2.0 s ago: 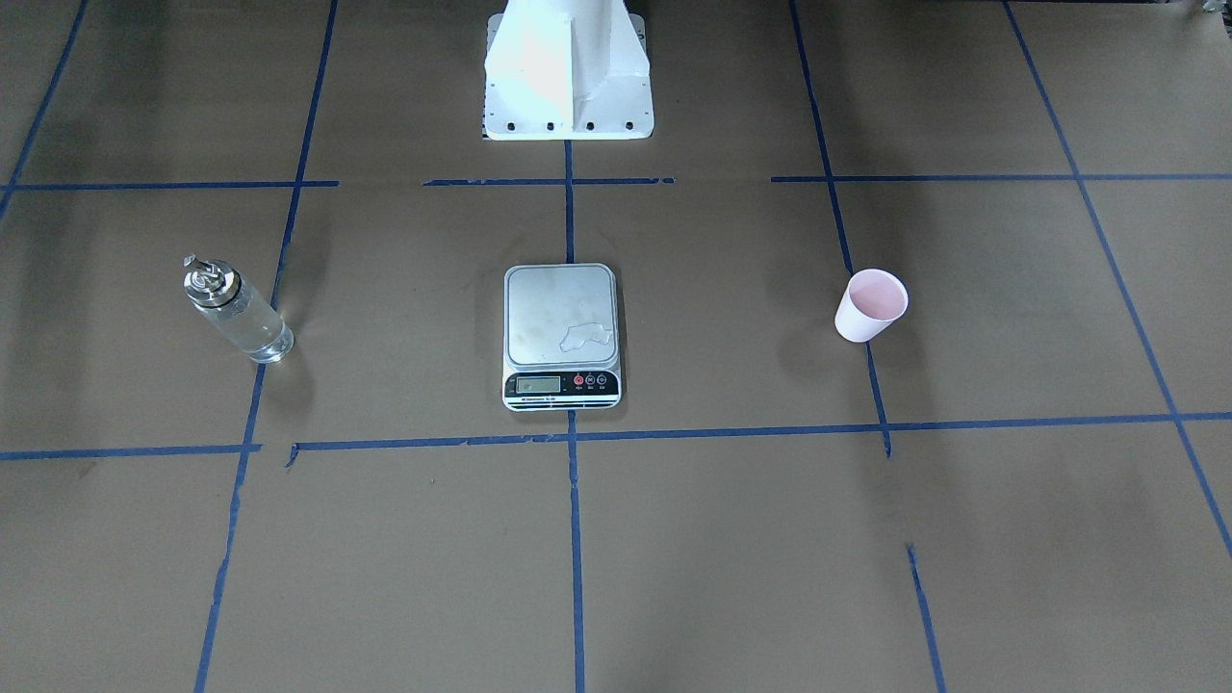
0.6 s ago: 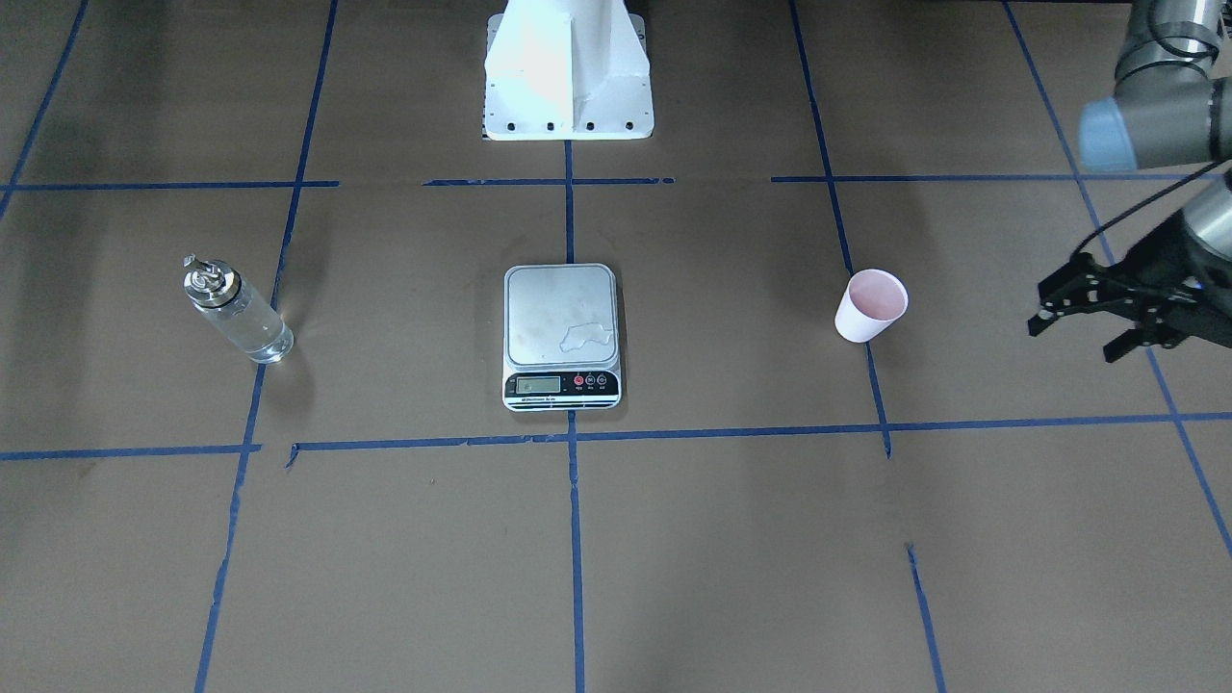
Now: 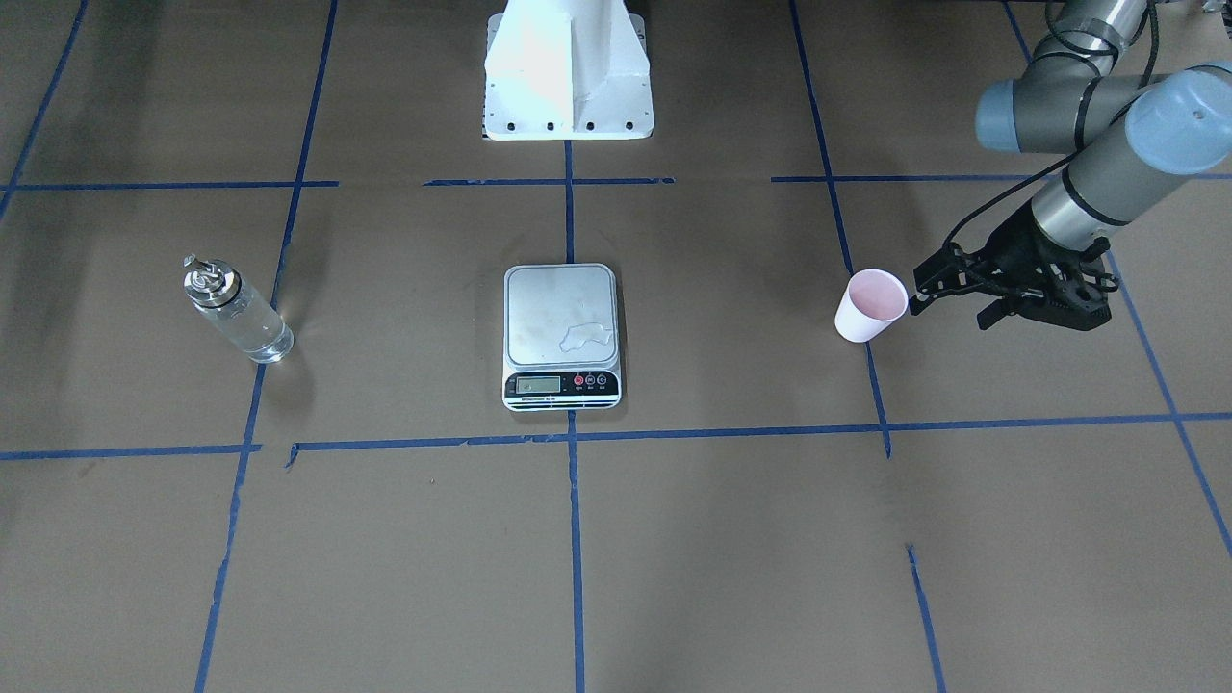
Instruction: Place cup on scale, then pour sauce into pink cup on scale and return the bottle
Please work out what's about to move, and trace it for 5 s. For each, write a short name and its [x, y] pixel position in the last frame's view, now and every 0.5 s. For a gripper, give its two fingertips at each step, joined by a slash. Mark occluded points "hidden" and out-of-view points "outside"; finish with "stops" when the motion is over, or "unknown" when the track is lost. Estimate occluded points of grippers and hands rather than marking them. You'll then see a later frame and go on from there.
pink cup: [870, 306] [870, 306] [870, 306] [852, 302] [827, 296] [802, 291] [640, 261] [584, 277] [551, 287] stops
robot's left gripper: [976, 323]/[913, 309] [955, 321]/[893, 309] [931, 313]/[870, 299] [922, 310]/[868, 298] [896, 306]/[884, 304] [830, 293]/[827, 293] [663, 259]/[660, 259] [582, 271]/[579, 271] [581, 283]/[579, 284] stops

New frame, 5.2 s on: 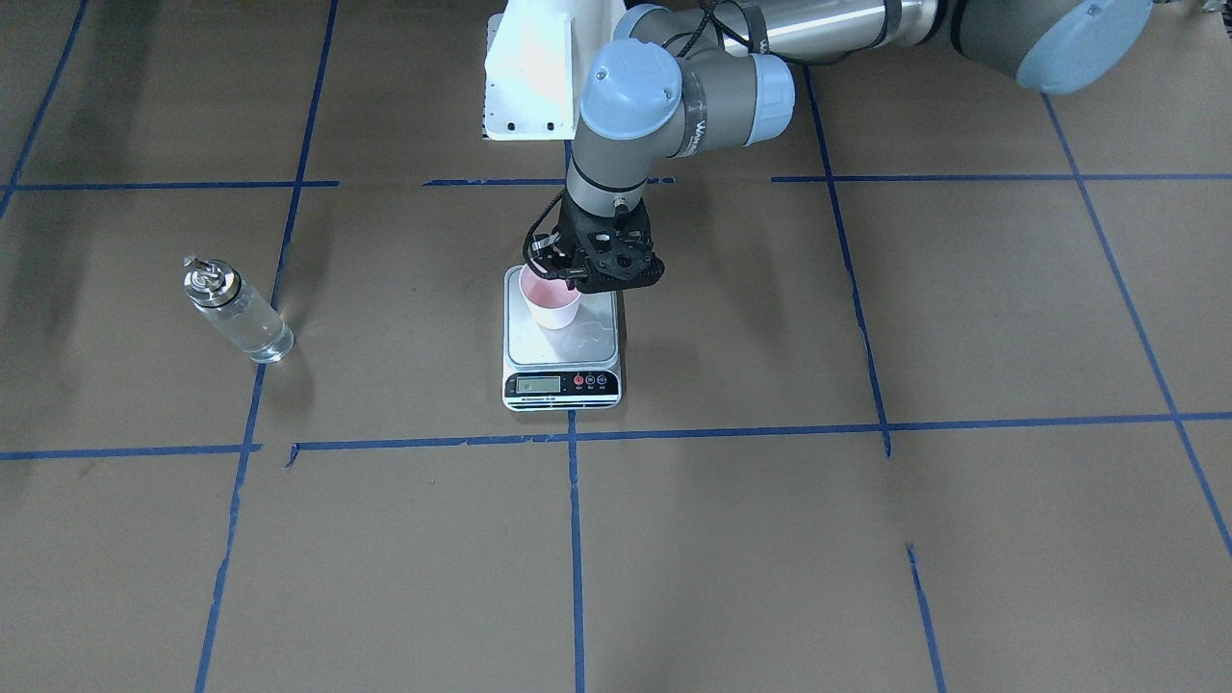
robot's left gripper: [580, 282]/[573, 283] [595, 274]/[547, 275] [637, 260]/[585, 259] [682, 259]/[632, 259] [693, 267]/[642, 266] [809, 315]/[739, 306] [922, 340]/[843, 329] [991, 352]/[909, 338] [1025, 355]/[940, 340] stops
robot's right gripper: outside outside [68, 291]/outside [192, 189]/[126, 216] [253, 167]/[183, 187] [294, 192]/[221, 201] [287, 229]/[218, 234] [274, 272]/[204, 279] [279, 264]/[206, 272] [281, 271]/[208, 276] [288, 275]/[216, 280]

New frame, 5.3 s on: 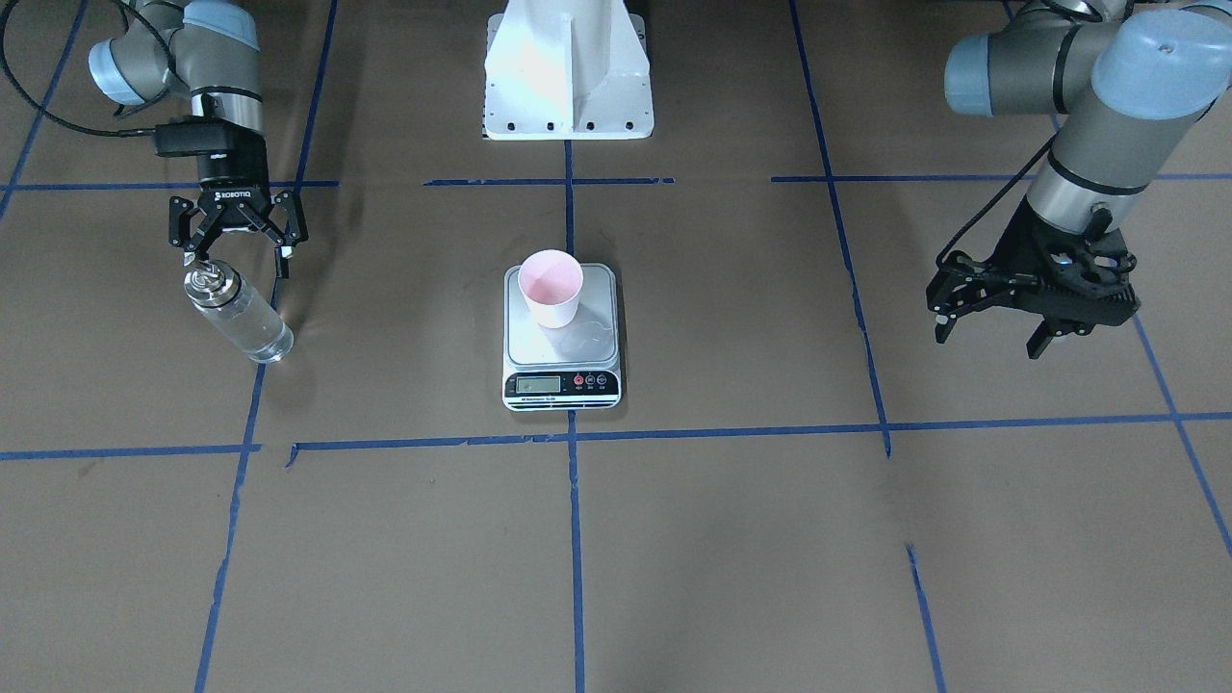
clear bottle with metal spout: [241, 312] [241, 312] [241, 312] [241, 312] [241, 312] [249, 313] [287, 316] [325, 320] [360, 323] [379, 321] [397, 319]
robot's right gripper: [282, 280]/[209, 284] [291, 300]/[220, 303] [288, 311]/[217, 313] [279, 324]/[207, 324] [288, 336]/[216, 336] [289, 334]/[223, 338] [290, 335]/[235, 341] [333, 349]/[276, 353] [393, 356]/[335, 358] [434, 356]/[377, 352] [423, 352]/[375, 342]

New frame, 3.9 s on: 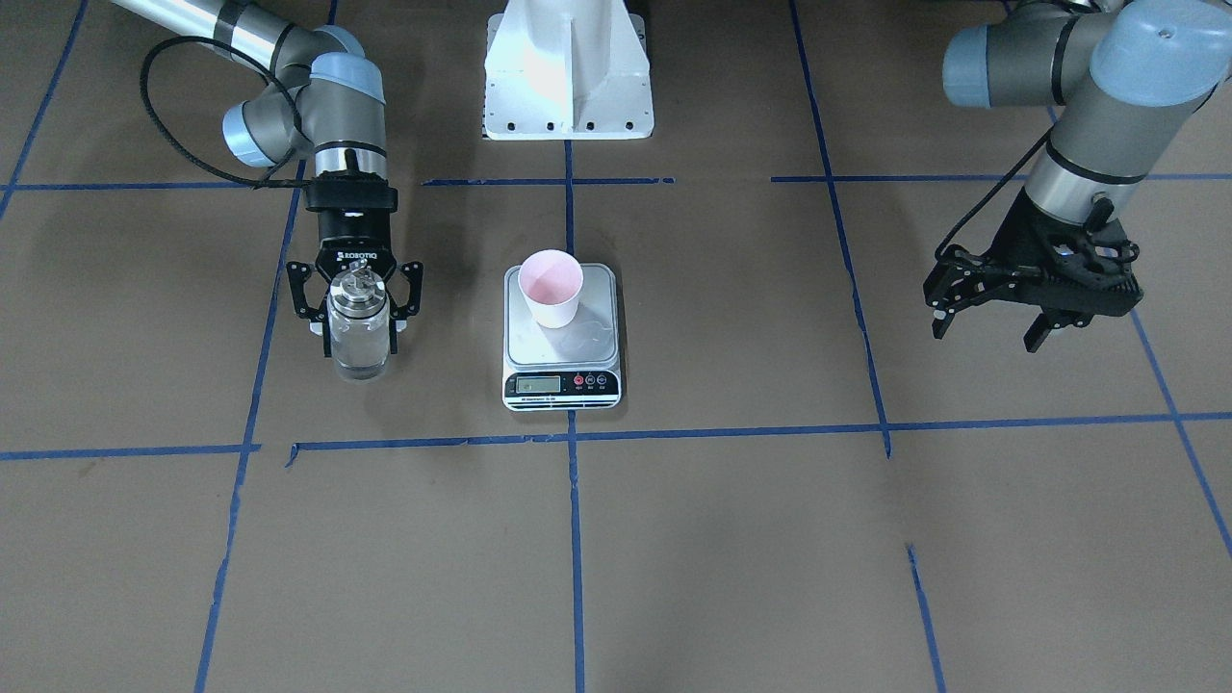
clear bottle with metal spout: [358, 323] [376, 321] [395, 319] [405, 312] [408, 301] [410, 293] [412, 286] stops
robot's right gripper: [388, 355]/[330, 358] [431, 357]/[375, 354] [426, 352]/[376, 344] [405, 346]/[375, 330] [405, 335]/[386, 315] [404, 326]/[395, 303] [404, 321]/[400, 297] [402, 315]/[403, 290] [400, 310]/[407, 283] [405, 311]/[400, 284] [421, 313]/[398, 288]

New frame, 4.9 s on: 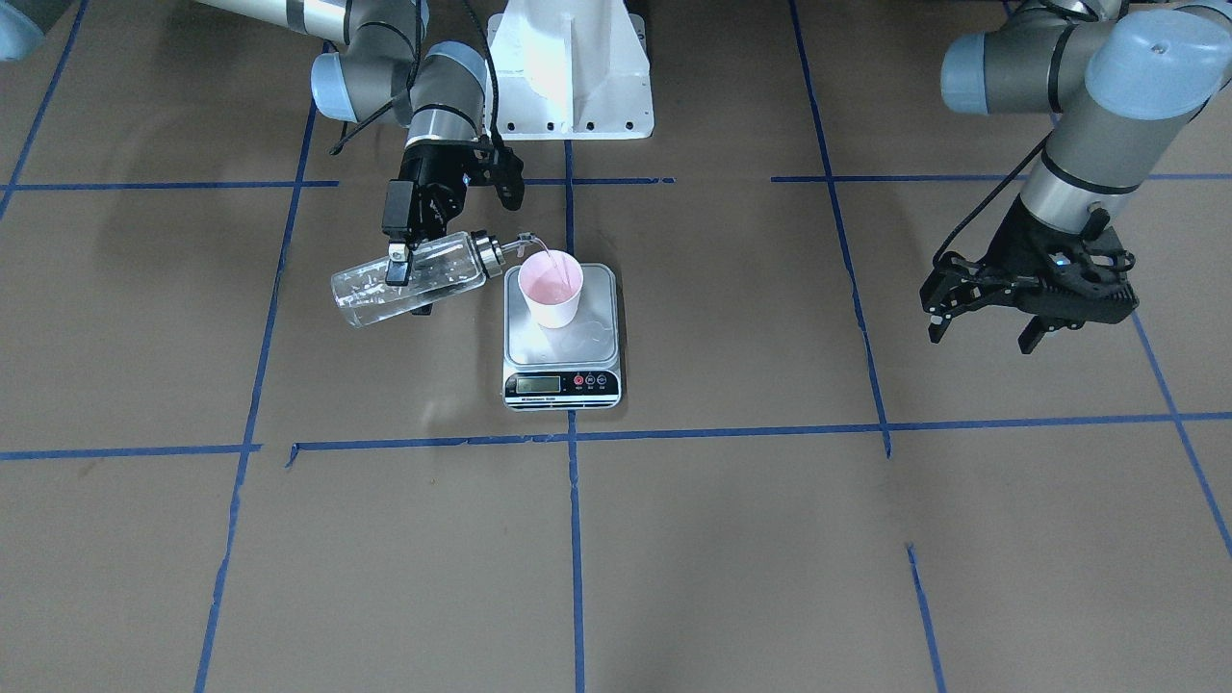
clear bottle with metal spout: [418, 277] [396, 276] [374, 274] [348, 275] [318, 279] [288, 283] [270, 285] [270, 287] [261, 290] stops
robot's right gripper: [418, 314]/[397, 288] [443, 309]/[400, 291] [421, 304]/[366, 298] [375, 308]/[319, 308] [326, 309]/[272, 311] [306, 312]/[255, 315] [299, 316]/[248, 318] [298, 317]/[247, 319] [291, 318]/[241, 320] [293, 318]/[241, 319] [304, 311]/[233, 313]

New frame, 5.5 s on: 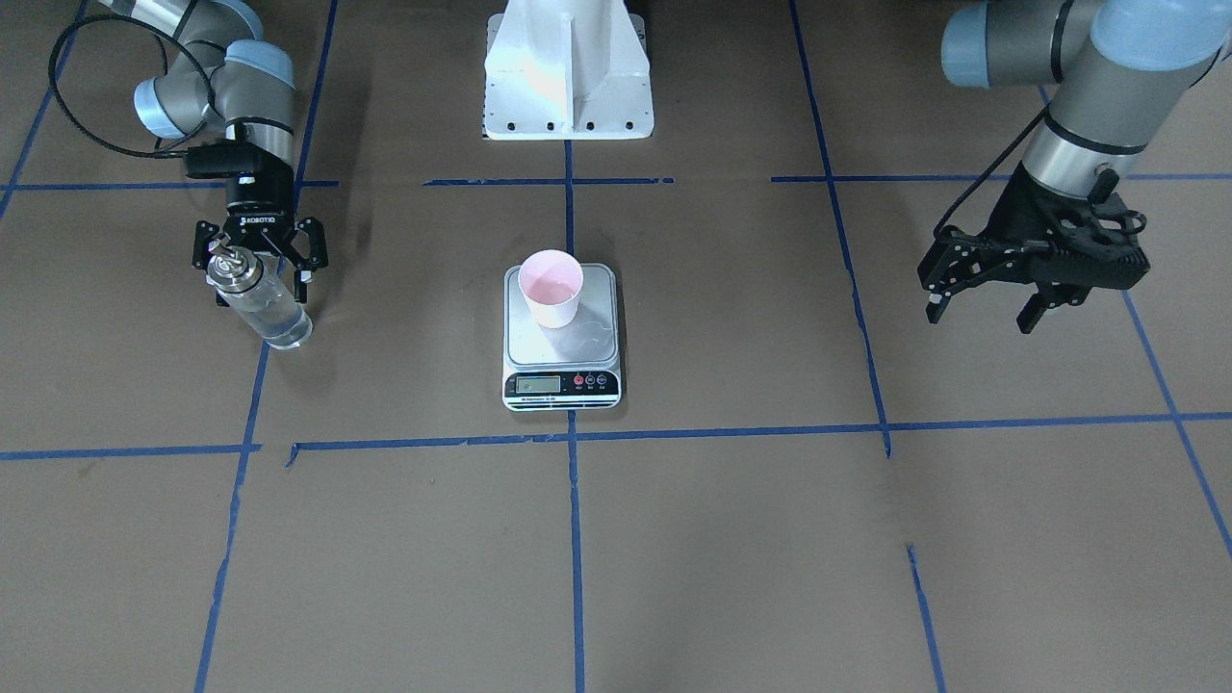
robot's left gripper: [1018, 328]/[934, 318] [1021, 318]/[937, 309] [1020, 317]/[937, 308] [1017, 316]/[934, 307] [1017, 318]/[934, 309] [1025, 324]/[942, 311] [1162, 345]/[1071, 327] outside outside outside outside
robot's right gripper: [298, 304]/[227, 306] [310, 284]/[241, 288] [279, 257]/[211, 266] [167, 240]/[98, 252] [108, 265]/[35, 276] [56, 353]/outside outside outside outside outside outside

